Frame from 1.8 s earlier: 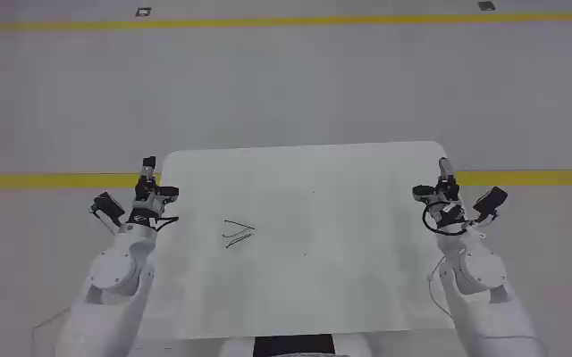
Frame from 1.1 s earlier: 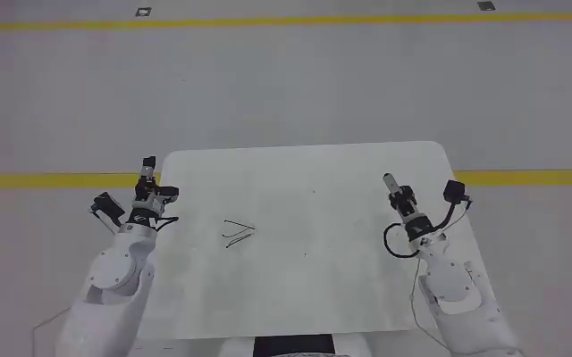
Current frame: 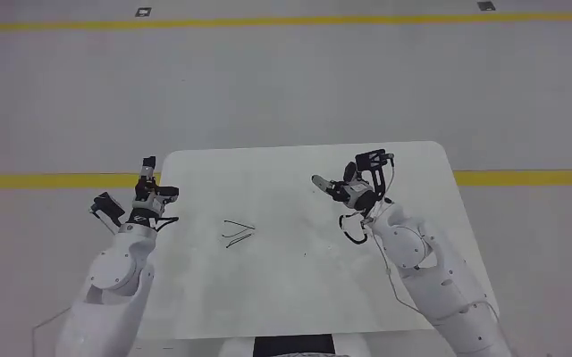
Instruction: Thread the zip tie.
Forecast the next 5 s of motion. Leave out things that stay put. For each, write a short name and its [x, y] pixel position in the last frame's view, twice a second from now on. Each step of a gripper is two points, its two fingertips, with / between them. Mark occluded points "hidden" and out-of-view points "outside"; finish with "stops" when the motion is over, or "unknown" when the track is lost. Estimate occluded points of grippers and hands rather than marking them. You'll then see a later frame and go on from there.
robot's right gripper: [311, 179]/[348, 168] [287, 188]/[327, 161] [255, 212]/[287, 173] [250, 220]/[277, 176] [228, 242]/[244, 194] [231, 246]/[246, 197] [228, 252]/[241, 204] [235, 250]/[243, 201] [236, 249]/[240, 200] [237, 237]/[239, 217] [238, 242]/[239, 226]

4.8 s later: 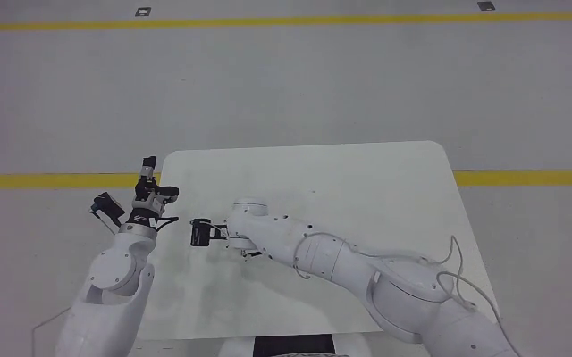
black zip tie: [239, 240] hidden hidden hidden hidden [237, 222] [234, 210] [227, 201] [231, 197] [235, 190] [231, 186]
robot's right gripper: [238, 240]/[240, 223] [238, 244]/[239, 231] [238, 246]/[239, 235] [238, 241]/[239, 241] [234, 229]/[234, 229] [236, 217]/[236, 216] [233, 213]/[233, 213] [225, 201]/[226, 200] [229, 193]/[230, 193] [237, 190]/[237, 190] [228, 181]/[228, 181]

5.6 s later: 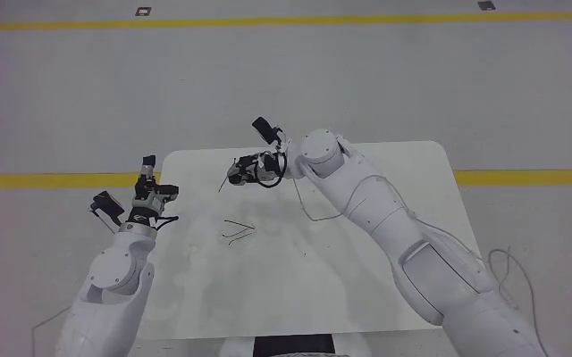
black zip tie: [228, 176] [231, 170] [234, 170] [239, 170] [244, 170] [243, 176] [243, 177] [238, 177] stops
robot's left gripper: [170, 188]/[150, 158] [156, 166]/[169, 156] [155, 162]/[180, 159] [163, 166]/[209, 182] [169, 165]/[219, 198] [180, 166]/[225, 204] [189, 164]/[225, 206] [200, 168]/[230, 211] [205, 168]/[232, 212] [217, 177]/[231, 201] [221, 182]/[228, 194]
robot's right gripper: [227, 173]/[227, 174] [231, 168]/[231, 168] [232, 168]/[233, 168] [240, 169]/[240, 170] [244, 168]/[245, 168] [241, 175]/[241, 175] [245, 176]/[245, 176] [237, 176]/[237, 176] stops

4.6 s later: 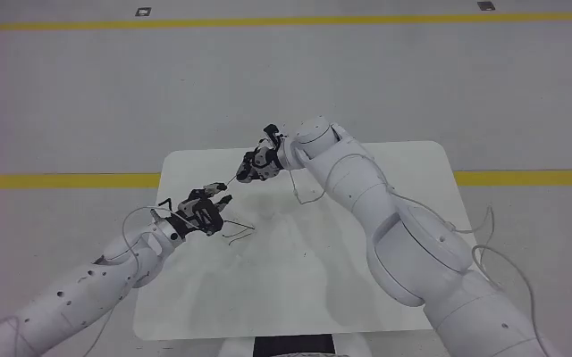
black zip tie: [237, 175] [234, 177] [232, 181] [230, 184] [227, 184] [223, 184] [220, 188] [220, 194] [220, 200] [222, 197] [223, 194]
robot's left gripper: [220, 180]/[229, 196] [221, 182]/[229, 194] [222, 182]/[227, 190] [224, 185]/[225, 186] [221, 185]/[221, 186] [217, 186]/[217, 186] [214, 191]/[214, 192] [216, 200]/[216, 200] [214, 203]/[214, 203] [222, 204]/[222, 204] [220, 195]/[220, 195]
robot's right gripper: [236, 173]/[236, 174] [234, 175]/[234, 175] [231, 180]/[231, 181] [229, 184]/[229, 185] [226, 178]/[238, 192] [235, 150]/[262, 189] [236, 148]/[262, 187] [247, 150]/[267, 194] stops

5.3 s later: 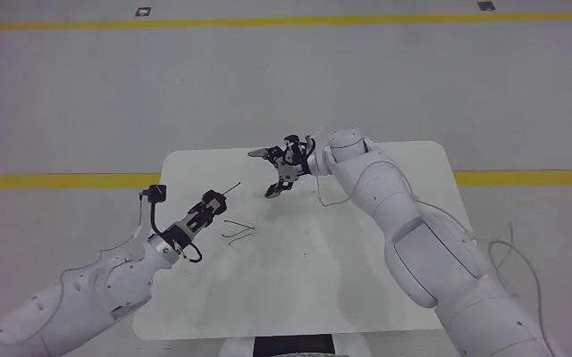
robot's right gripper: [248, 150]/[266, 196] [252, 157]/[266, 193] [247, 174]/[262, 204] [249, 174]/[248, 202] [248, 161]/[245, 196] [246, 164]/[243, 190] [236, 172]/[235, 183] [237, 175]/[237, 177] [237, 176]/[237, 176] [239, 168]/[237, 184] [237, 177]/[237, 177]

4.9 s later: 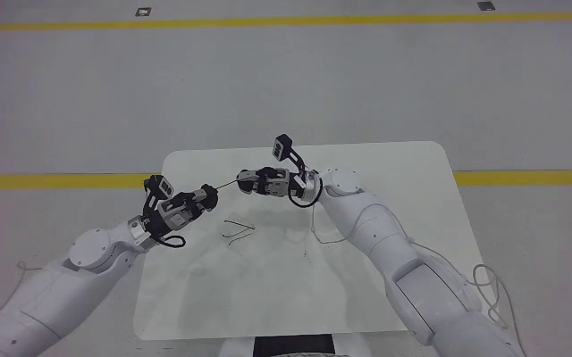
black zip tie: [222, 187] [222, 188] [222, 190] [221, 192] [220, 193] [220, 193] [218, 196] [217, 197] stops
robot's left gripper: [216, 191]/[215, 190] [216, 191]/[215, 190] [222, 206]/[210, 181] [225, 212]/[208, 181] [225, 209]/[213, 184] [224, 197]/[224, 196] stops
robot's right gripper: [237, 176]/[236, 178] [237, 177]/[237, 178] [235, 179]/[235, 179] [234, 179]/[234, 180] [235, 181]/[235, 182] [235, 181]/[235, 182] [233, 185]/[233, 186] [232, 186]/[232, 186] [229, 189]/[229, 190] stops

